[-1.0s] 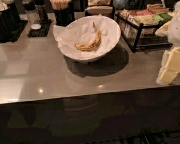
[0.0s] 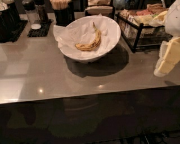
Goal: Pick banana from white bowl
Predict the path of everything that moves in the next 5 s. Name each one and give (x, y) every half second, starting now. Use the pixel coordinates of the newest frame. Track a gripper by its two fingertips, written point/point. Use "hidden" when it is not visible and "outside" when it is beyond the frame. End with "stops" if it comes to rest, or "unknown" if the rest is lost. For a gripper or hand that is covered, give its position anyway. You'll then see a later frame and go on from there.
robot gripper: (150, 24)/(159, 74) (129, 20)/(141, 64) (116, 21)/(127, 60) (108, 22)/(118, 56) (106, 25)/(114, 50) (103, 27)/(109, 45) (98, 27)/(104, 44) (92, 26)/(99, 46) (87, 27)/(95, 47) (86, 31)/(93, 49) (84, 36)/(91, 51)

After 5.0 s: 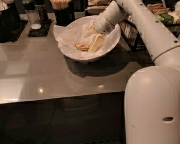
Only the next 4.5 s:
spotted yellow banana: (93, 43) (93, 43) (92, 44) (92, 45) (92, 46) (92, 46) (93, 42) (98, 41) (104, 40) (116, 39)
robot gripper: (84, 36)/(91, 51) (83, 40)/(90, 54) (81, 44)/(88, 56) (83, 48)/(87, 55) (83, 49)/(86, 54) (83, 49)/(86, 54) (84, 45)/(88, 50) (89, 42)/(92, 48) (96, 41)/(99, 48) (106, 39)/(108, 48)

